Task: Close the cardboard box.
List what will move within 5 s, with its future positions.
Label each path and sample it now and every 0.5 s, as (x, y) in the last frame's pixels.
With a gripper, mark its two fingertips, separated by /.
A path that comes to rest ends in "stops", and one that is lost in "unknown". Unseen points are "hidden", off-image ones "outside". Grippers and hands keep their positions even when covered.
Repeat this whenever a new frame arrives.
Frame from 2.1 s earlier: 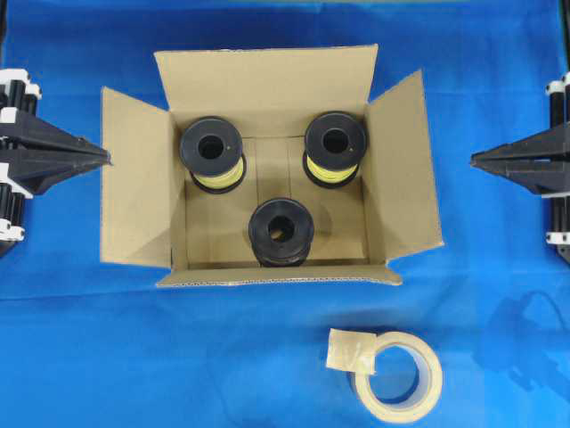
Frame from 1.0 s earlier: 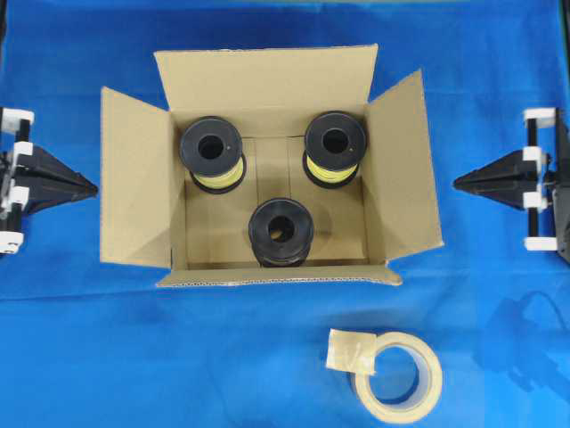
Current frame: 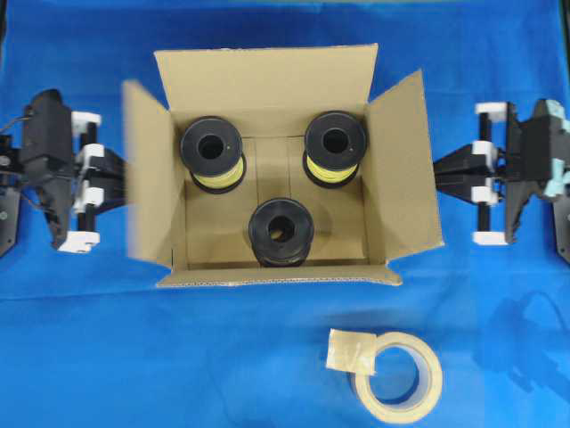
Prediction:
cardboard box: (278, 170) (274, 167) (273, 167) (273, 167) (273, 161) (273, 156) stops
robot's left gripper: (157, 190)/(157, 194) (205, 175)/(205, 178) (225, 165)/(225, 169) (232, 171)/(232, 174) (263, 142)/(264, 145) (295, 90)/(296, 93) (305, 95)/(306, 98) (305, 102)/(306, 105) (304, 103)/(305, 107) stops
robot's right gripper: (411, 181)/(411, 174) (347, 174)/(348, 166) (315, 175)/(316, 168) (313, 181)/(313, 175) (313, 182)/(313, 175) (313, 183)/(313, 176) (313, 183)/(313, 176) (313, 183)/(313, 176) (315, 185)/(315, 178) (359, 233)/(358, 224) (382, 341)/(378, 333)

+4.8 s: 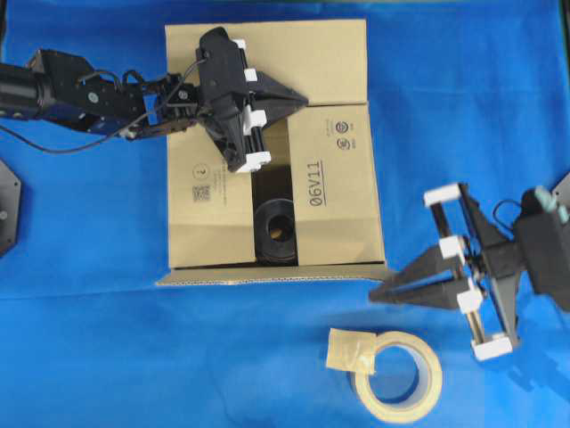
cardboard box: (273, 155) (273, 155) (273, 152) (273, 152) (273, 152) (273, 152) (273, 153) (273, 154) (273, 154) (273, 169) (274, 185)
robot's left gripper: (302, 105)/(303, 109) (302, 106)/(303, 110) (302, 107)/(303, 111) (302, 112)/(303, 115) (302, 112)/(303, 115) (305, 66)/(306, 70) outside outside (256, 5)/(257, 8) (270, 57)/(271, 60) (259, 117)/(259, 121)
robot's right gripper: (379, 304)/(376, 295) (377, 343)/(374, 335) (363, 275)/(361, 267) (353, 224)/(353, 217) (351, 225)/(351, 218) (350, 224)/(350, 218) (349, 224)/(349, 217) (348, 223)/(348, 216) (348, 222)/(348, 215) stops

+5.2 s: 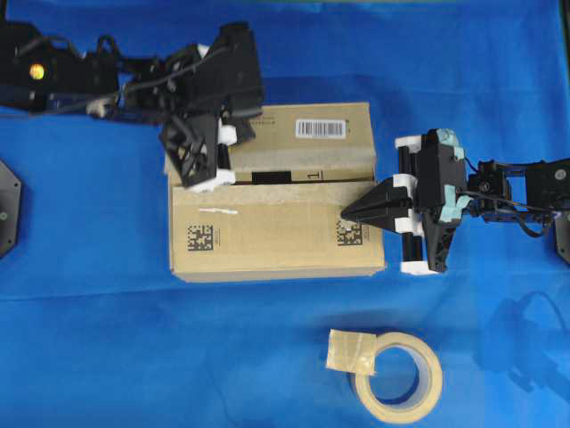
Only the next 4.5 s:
robot's left gripper: (253, 137)/(253, 140) (236, 156)/(236, 159) (234, 157)/(235, 160) (235, 164)/(236, 167) (219, 170)/(219, 174) (201, 181)/(201, 185) (196, 187)/(197, 190) stops
robot's right gripper: (346, 216)/(347, 209) (345, 203)/(345, 196) (345, 182)/(346, 176) stops

